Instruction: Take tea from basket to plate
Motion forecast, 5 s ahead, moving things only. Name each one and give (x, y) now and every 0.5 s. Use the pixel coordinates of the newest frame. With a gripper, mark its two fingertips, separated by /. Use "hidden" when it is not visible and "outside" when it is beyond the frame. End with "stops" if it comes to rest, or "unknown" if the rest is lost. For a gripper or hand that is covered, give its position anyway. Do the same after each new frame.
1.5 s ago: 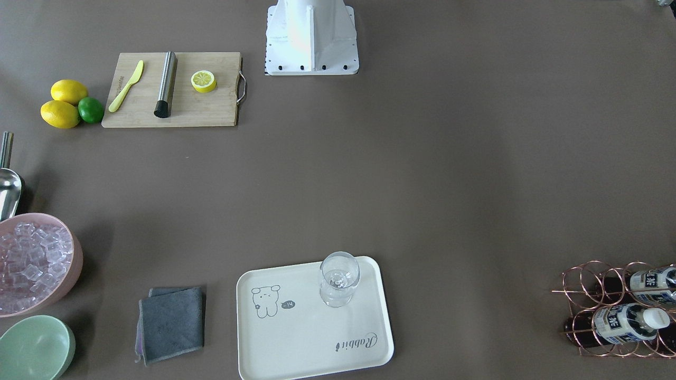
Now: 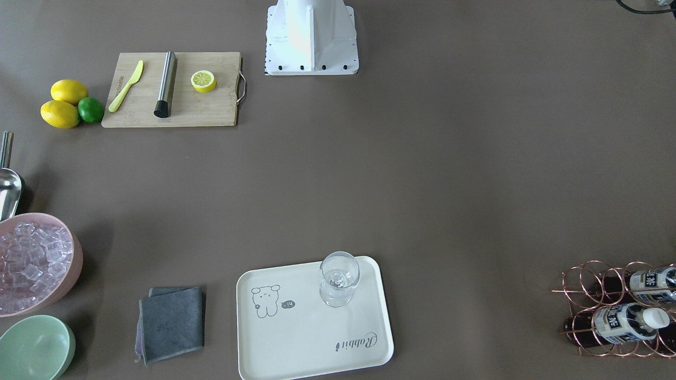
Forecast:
copper wire basket: (632, 309) (632, 309) (632, 309) (632, 309) (632, 309) (632, 309) (636, 304) (637, 283) (629, 247) (620, 211) (564, 190)
tea bottle with white cap: (618, 324) (618, 324) (618, 324) (618, 324) (619, 324) (620, 324) (627, 324) (634, 309) (625, 275) (616, 240) (540, 220)
tea bottle with white cap: (644, 284) (644, 284) (644, 284) (645, 284) (645, 284) (646, 284) (649, 279) (650, 256) (643, 219) (635, 181) (565, 162)
tea bottle with white cap: (672, 331) (672, 331) (672, 331) (672, 331) (672, 331) (673, 331) (673, 331) hidden hidden (673, 222) (625, 201)
robot's left gripper: outside outside outside outside outside outside outside outside outside outside (658, 106)/(646, 94)

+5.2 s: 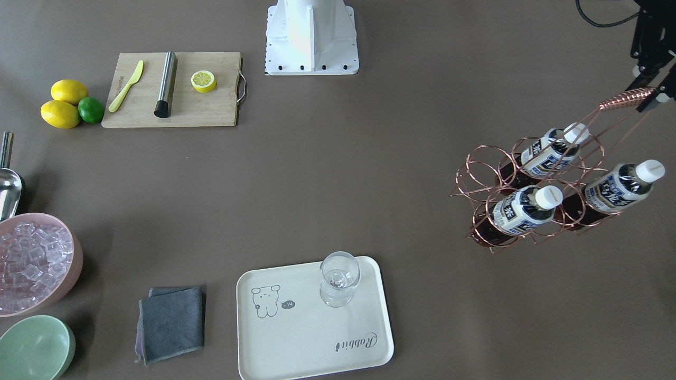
copper wire basket: (547, 184) (480, 148) (413, 113) (366, 93) (355, 104) (345, 114) (337, 124) (329, 134) stops
tea bottle with white cap: (517, 214) (449, 178) (382, 142) (334, 122) (322, 131) (309, 139) (302, 147) (295, 154) (291, 153) (288, 150) (286, 147)
tea bottle with white cap: (544, 156) (478, 124) (413, 92) (367, 75) (355, 86) (344, 97) (336, 106) (328, 116) (326, 115) stops
tea bottle with white cap: (610, 194) (537, 160) (464, 126) (413, 107) (402, 116) (391, 125) (383, 134) (374, 142) (370, 143) (368, 141) (365, 141)
robot's left gripper: (617, 100)/(607, 89) (517, 79)/(509, 69) (431, 53)/(426, 44) (386, 39)/(381, 30) (365, 39)/(361, 30) (359, 44)/(355, 35) (357, 62)/(354, 53) (344, 63)/(341, 54) stops

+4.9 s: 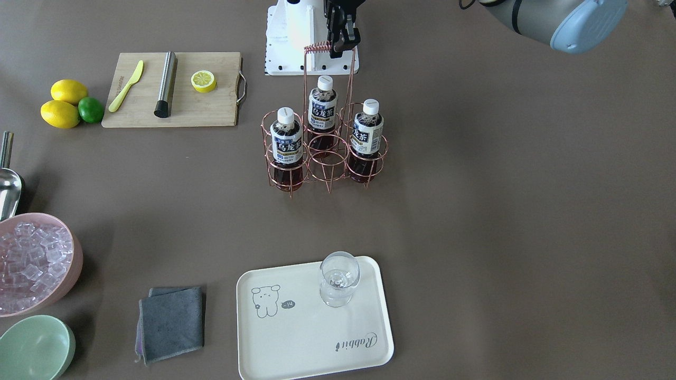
robot's right gripper: outside outside outside outside (53, 166)/(14, 146) (108, 158)/(71, 138) (181, 152)/(145, 135) (251, 145)/(216, 123) (290, 125)/(254, 105) (299, 120)/(266, 103) (294, 116)/(279, 108)

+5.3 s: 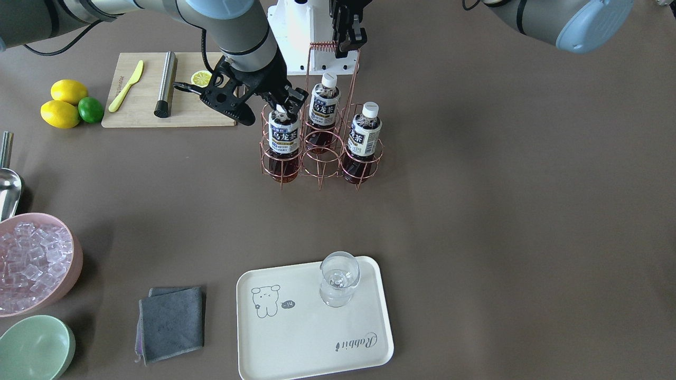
copper wire basket: (322, 131) (330, 134) (337, 137) (351, 131) (365, 124) (380, 116) (416, 110) (489, 131) (565, 154) (610, 183) (629, 216)
tea bottle with white cap: (283, 140) (282, 145) (280, 150) (266, 192) (250, 239) (235, 286) (241, 297) (254, 298) (267, 298) (273, 298) (274, 298)
tea bottle with white cap: (323, 109) (325, 112) (327, 115) (343, 107) (360, 99) (378, 90) (415, 84) (486, 101) (559, 121) (608, 147) (636, 178)
tea bottle with white cap: (362, 141) (368, 139) (374, 136) (391, 132) (410, 127) (428, 121) (464, 119) (537, 138) (614, 158) (656, 187) (669, 223)
robot's left gripper: (344, 62)/(341, 53) (344, 62)/(341, 53) (344, 62)/(342, 54) (354, 64)/(351, 55) (373, 54)/(368, 45) (423, 38)/(418, 27) (521, 29)/(515, 18) (641, 31)/(632, 20) outside outside outside
robot's right gripper: (294, 114)/(281, 108) (287, 113)/(273, 107) (270, 138)/(255, 128) (262, 180)/(245, 169) (237, 242)/(221, 230) (222, 278)/(207, 266) (234, 294)/(219, 283) (254, 294)/(238, 285) (269, 287)/(253, 279) (283, 290)/(244, 271) (266, 241)/(219, 222)

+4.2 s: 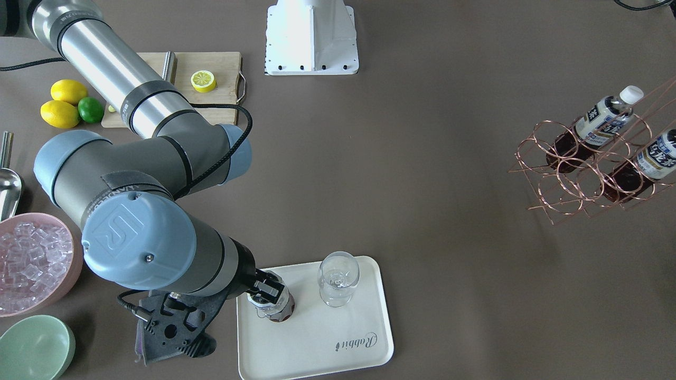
copper wire basket: (600, 165) (619, 198) (632, 225) (635, 250) (634, 286) (633, 303) (628, 306) (623, 299) (625, 304) stops
tea bottle with white cap: (593, 130) (621, 161) (641, 190) (647, 218) (647, 254) (647, 269) (642, 272) (633, 267) (636, 273) stops
tea bottle with white cap: (649, 167) (662, 203) (671, 234) (674, 263) (674, 302) (674, 318) (671, 320) (666, 316) (667, 322) stops
robot's right gripper: (272, 287)/(254, 278) (288, 278)/(240, 256) (235, 204)/(189, 190) (150, 130)/(109, 122) (71, 99)/(30, 93) outside outside outside outside outside outside

